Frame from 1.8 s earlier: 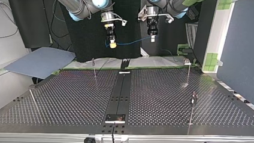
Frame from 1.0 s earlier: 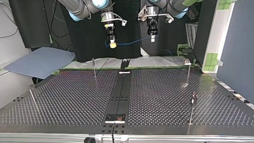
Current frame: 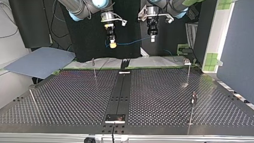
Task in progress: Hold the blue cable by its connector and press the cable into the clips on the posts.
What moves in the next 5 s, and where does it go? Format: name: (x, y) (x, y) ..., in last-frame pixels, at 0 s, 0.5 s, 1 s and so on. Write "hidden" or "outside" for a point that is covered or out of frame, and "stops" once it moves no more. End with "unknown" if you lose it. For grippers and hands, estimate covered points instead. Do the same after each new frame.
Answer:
blue cable: (145, 38) (147, 36) (148, 34) (149, 33) (149, 33) (150, 33) (151, 34) (152, 38) (154, 42) (155, 45) (157, 49)
robot's left gripper: (153, 41) (153, 41) (155, 36) (155, 36) (155, 36) (159, 35) (162, 37) (166, 41) (171, 46) (177, 51) (181, 57)
robot's right gripper: (114, 45) (114, 45) (116, 41) (117, 39) (117, 39) (118, 42) (116, 45) (115, 50) (112, 54) (114, 55) (116, 57)

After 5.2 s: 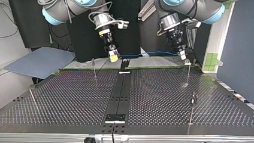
blue cable: (159, 52) (165, 61) (175, 73) (180, 83) (183, 86) (182, 86) (182, 87) (183, 89) (186, 99) stops
robot's left gripper: (184, 58) (192, 66) (206, 80) (212, 95) (218, 99) (215, 98) (214, 101) (215, 104) (220, 112) (219, 116) (215, 116)
robot's right gripper: (116, 58) (116, 65) (122, 71) (125, 76) (128, 76) (127, 77) (126, 78) (123, 80) (118, 87) (110, 97) (112, 102)

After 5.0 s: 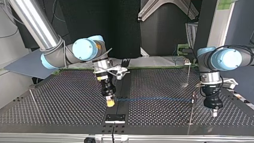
robot's left gripper: (215, 116) (214, 115) (211, 112) (206, 104) (199, 88) (199, 85) (199, 84) (204, 88) (201, 87) (201, 87) (198, 87)

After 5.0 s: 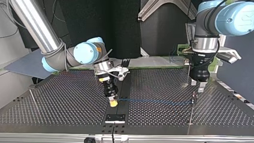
robot's left gripper: (198, 87) (189, 90) (179, 99) (160, 92) (162, 91) (174, 97) (178, 101) (176, 104) (181, 109) stops

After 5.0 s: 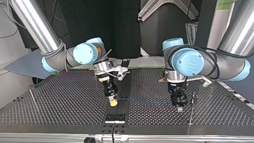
blue cable: (183, 104) (182, 98) (180, 93) (177, 89) (174, 85) (169, 82) (165, 81) (162, 80) (161, 78) (158, 75) (155, 76)
robot's left gripper: (181, 111) (173, 103) (161, 89) (148, 79) (140, 71) (132, 66) (128, 60) (124, 57) (122, 56) (119, 54) (115, 52)
robot's right gripper: (115, 101) (116, 95) (113, 87) (111, 78) (104, 70) (101, 59) (96, 49) (91, 46) (90, 48) (82, 52) (75, 55)

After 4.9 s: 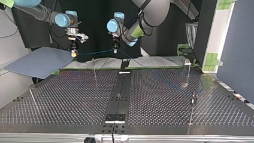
blue cable: (156, 74) (153, 84) (153, 85) (152, 83) (153, 82) (153, 84) (153, 84) (154, 83) (155, 81) (155, 80) (156, 79)
robot's left gripper: (116, 52) (110, 56) (110, 58) (109, 55) (112, 53) (113, 51) (108, 47) (103, 48) (103, 48) (105, 50) (108, 56)
robot's right gripper: (75, 54) (77, 54) (79, 49) (78, 50) (79, 50) (79, 50) (80, 52) (83, 52) (86, 52) stops

